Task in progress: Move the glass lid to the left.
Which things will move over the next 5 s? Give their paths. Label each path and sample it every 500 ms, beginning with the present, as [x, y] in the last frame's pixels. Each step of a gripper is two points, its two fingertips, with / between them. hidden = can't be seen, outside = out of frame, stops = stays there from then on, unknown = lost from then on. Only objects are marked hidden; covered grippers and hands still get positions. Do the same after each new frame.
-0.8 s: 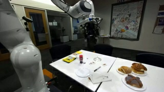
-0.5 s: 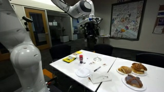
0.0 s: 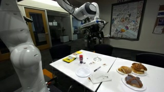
gripper: [100, 44]/[92, 45] [108, 49]/[99, 49] [107, 52]/[99, 52] [103, 51]/[96, 52] [104, 51]/[97, 51] [105, 52]/[98, 53] [105, 54]/[101, 56] [103, 55]/[99, 57] stops

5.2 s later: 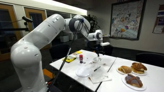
glass lid: [97, 59] [97, 59] [97, 59] [97, 59] [97, 59] [97, 59] [96, 59] [96, 59] [94, 57] [90, 56] [88, 57]
gripper: [103, 55]/[99, 57] [103, 54]/[99, 56] [99, 56]/[95, 58] [100, 56]/[96, 58] [99, 56]/[96, 58] [98, 57]/[97, 58] [98, 57]/[97, 57] [97, 57]/[96, 57] [95, 55]/[94, 55] [91, 54]/[91, 54] [89, 54]/[89, 55]

